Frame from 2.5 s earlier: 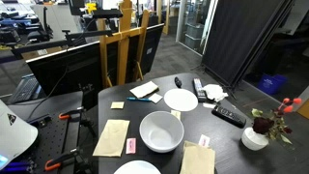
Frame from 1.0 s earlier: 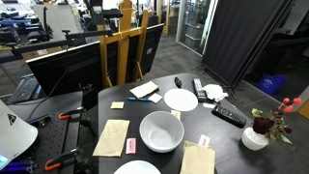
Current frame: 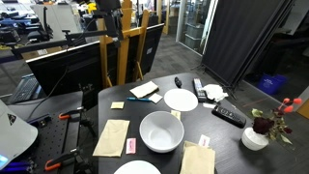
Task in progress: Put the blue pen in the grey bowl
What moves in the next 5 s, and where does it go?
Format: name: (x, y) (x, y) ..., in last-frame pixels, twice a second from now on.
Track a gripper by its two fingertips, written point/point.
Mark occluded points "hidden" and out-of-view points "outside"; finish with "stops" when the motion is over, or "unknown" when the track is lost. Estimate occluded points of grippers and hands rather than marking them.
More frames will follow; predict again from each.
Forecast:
gripper: (120, 47)/(122, 40) (128, 62)/(133, 52) (129, 71)/(136, 61) (131, 80)/(138, 70) (131, 90)/(138, 80) (137, 93)/(142, 83) (139, 97)/(143, 87) (140, 102)/(144, 91) (140, 105)/(144, 95) (141, 105)/(144, 97) (143, 103)/(144, 101)

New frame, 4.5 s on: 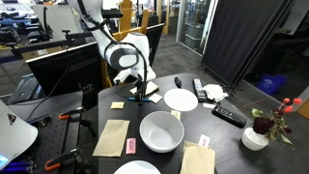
blue pen: (139, 100) (139, 100) (140, 99) (144, 90) (148, 81) (152, 89) (154, 101) (157, 112) (160, 119) (162, 135) (162, 134)
gripper: (141, 105)/(144, 97) (143, 103)/(144, 101) (144, 101)/(145, 99) (150, 87)/(151, 85) (154, 82)/(155, 81) (160, 90)/(161, 88) (161, 103)/(161, 101) (162, 115)/(163, 112) (165, 122)/(166, 120) (166, 127)/(170, 116) (171, 117)/(176, 101)

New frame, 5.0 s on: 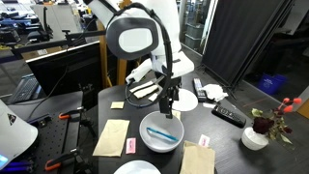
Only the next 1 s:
gripper: (171, 117)/(176, 101) (167, 97)/(174, 80) (152, 85)/(161, 69)

